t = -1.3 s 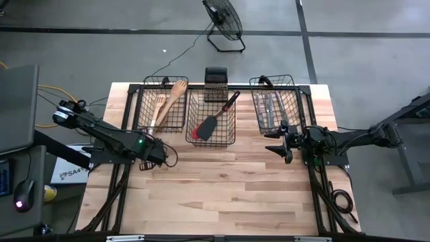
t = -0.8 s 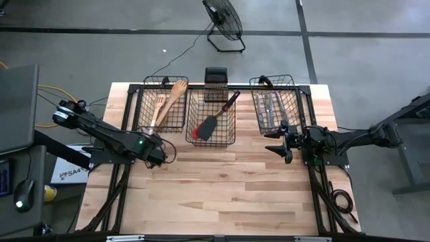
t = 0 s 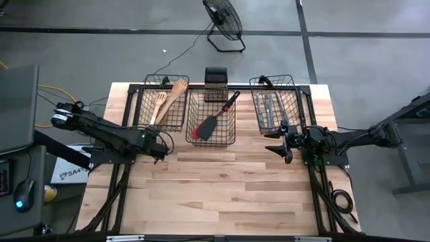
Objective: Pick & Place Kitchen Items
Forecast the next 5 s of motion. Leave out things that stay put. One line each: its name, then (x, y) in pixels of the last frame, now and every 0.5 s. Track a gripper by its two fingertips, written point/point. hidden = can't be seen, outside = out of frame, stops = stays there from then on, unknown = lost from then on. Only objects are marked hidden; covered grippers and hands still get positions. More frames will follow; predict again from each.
robot's left gripper: (149, 137)/(149, 137) (149, 136)/(149, 136) (149, 134)/(149, 134) (152, 133)/(152, 133) (159, 137)/(159, 137) (182, 138)/(182, 138) (176, 135)/(176, 135) (171, 142)/(171, 142) stops

